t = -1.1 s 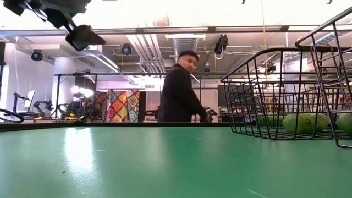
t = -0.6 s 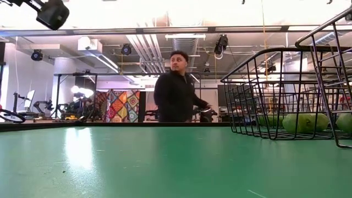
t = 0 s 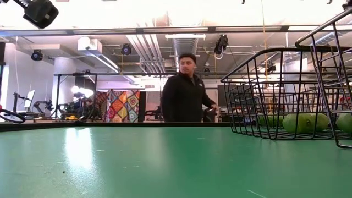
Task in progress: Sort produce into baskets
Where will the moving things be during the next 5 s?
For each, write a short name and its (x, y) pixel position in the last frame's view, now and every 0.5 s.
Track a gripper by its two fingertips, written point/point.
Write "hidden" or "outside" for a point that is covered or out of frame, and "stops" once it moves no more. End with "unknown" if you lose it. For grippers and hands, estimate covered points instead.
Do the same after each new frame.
robot's left gripper: outside outside (59, 34)/outside (72, 38)/(43, 15) (76, 63)/(53, 47) (73, 63)/(47, 47) (73, 62)/(46, 47) (81, 51)/(52, 43) (87, 48)/(60, 41) (87, 52)/(58, 44) (86, 54)/(58, 42)
robot's right gripper: outside outside outside/(162, 3) outside/(133, 28) (121, 3)/(133, 28) outside/(175, 2) outside (258, 5)/(252, 31) outside/(273, 17) (289, 33)/(271, 47) (291, 49)/(272, 57)

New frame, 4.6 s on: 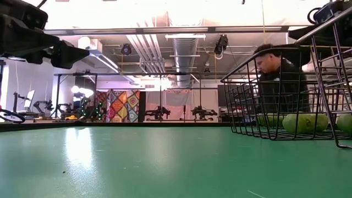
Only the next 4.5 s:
robot's right gripper: (289, 39)/(271, 52) (291, 51)/(271, 58) (291, 54)/(271, 62) stops

